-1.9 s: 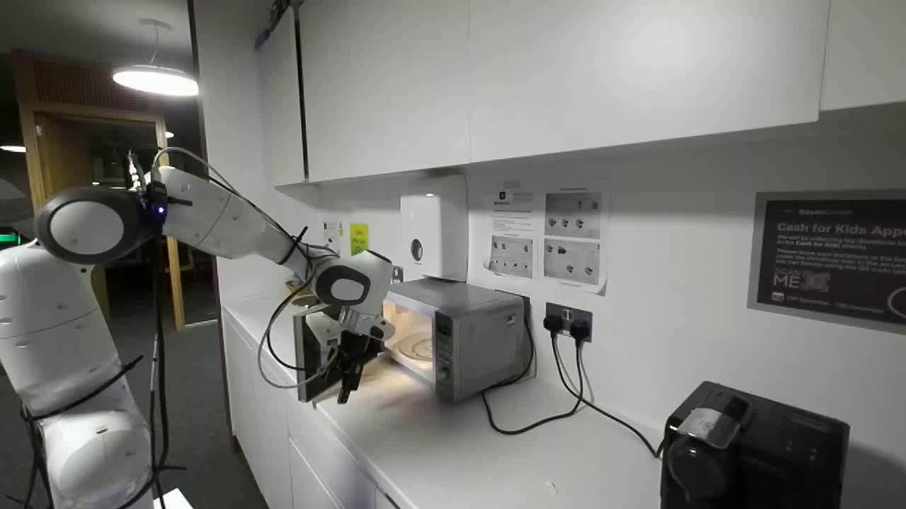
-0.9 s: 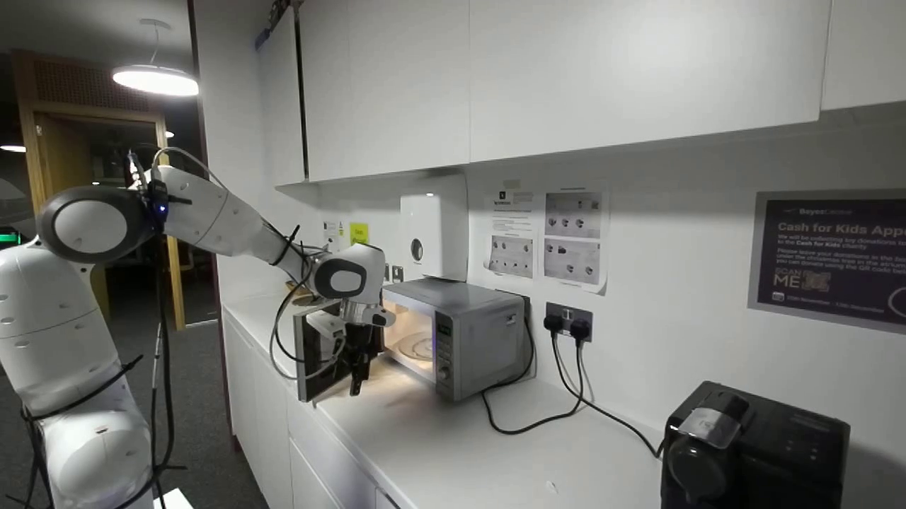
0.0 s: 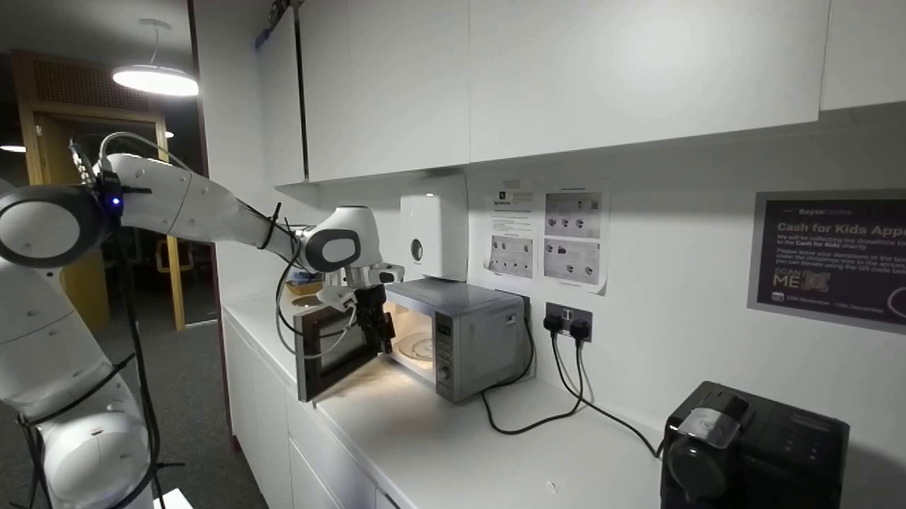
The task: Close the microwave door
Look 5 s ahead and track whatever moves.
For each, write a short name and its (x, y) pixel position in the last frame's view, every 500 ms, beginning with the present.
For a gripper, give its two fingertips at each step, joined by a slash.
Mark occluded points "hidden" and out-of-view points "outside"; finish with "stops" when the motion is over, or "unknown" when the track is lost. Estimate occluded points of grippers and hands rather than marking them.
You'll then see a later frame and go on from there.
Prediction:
gripper: (389, 354)/(371, 345) (403, 326)/(384, 319) (401, 304)/(381, 300) (386, 290)/(364, 286) (370, 281)/(345, 276) (353, 280)/(327, 273) (338, 284)/(312, 276) (322, 292)/(296, 282) (300, 307)/(274, 295) (293, 320)/(266, 310) (300, 328)/(272, 321)

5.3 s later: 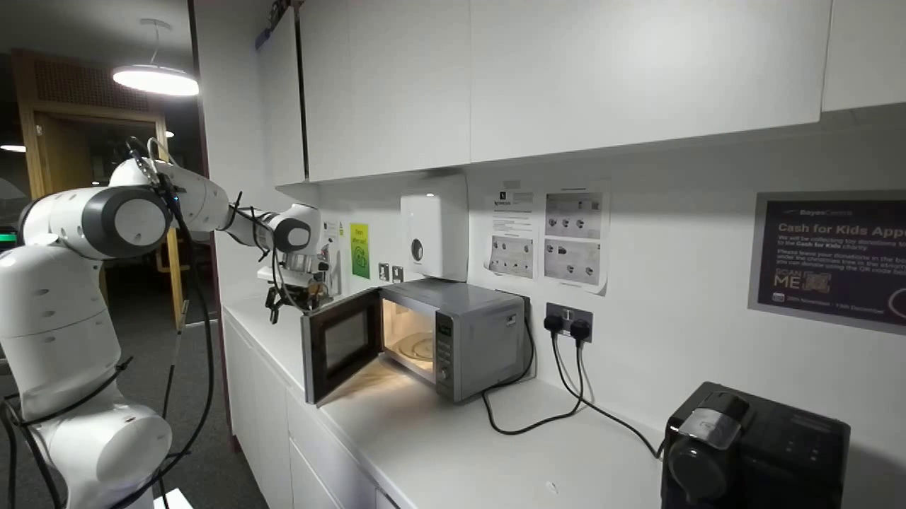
microwave door: (344, 342) (348, 343) (353, 344) (360, 344) (367, 345) (373, 345) (380, 345) (384, 344) (389, 343) (393, 342) (396, 341)
gripper: (305, 329)/(276, 324) (312, 329)/(283, 325) (321, 332)/(293, 327) (331, 335)/(304, 330) (343, 339)/(317, 334) (354, 341)/(329, 337) (366, 341)/(343, 337) (377, 341)/(356, 336) (390, 345)/(371, 338) (401, 341)/(385, 333) (412, 339)/(397, 331)

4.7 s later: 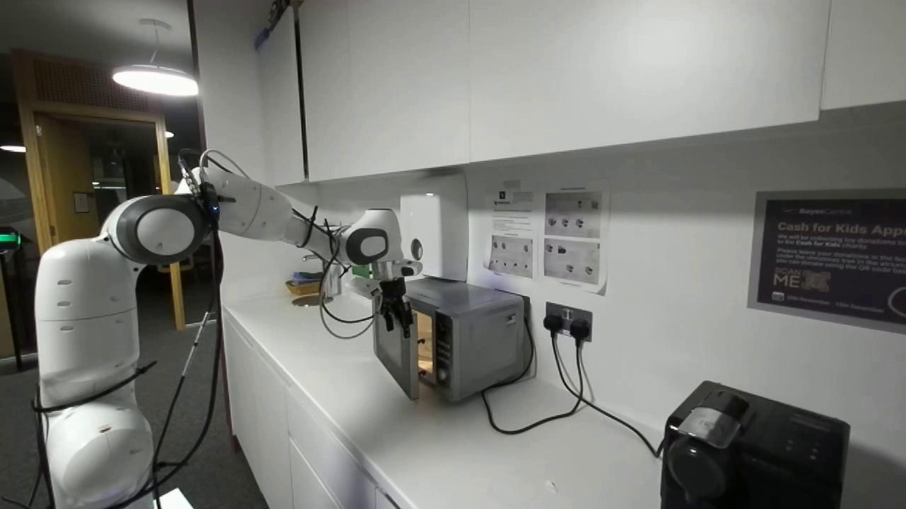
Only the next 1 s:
gripper: (407, 339)/(392, 331) (416, 340)/(401, 331) (426, 339)/(413, 330)

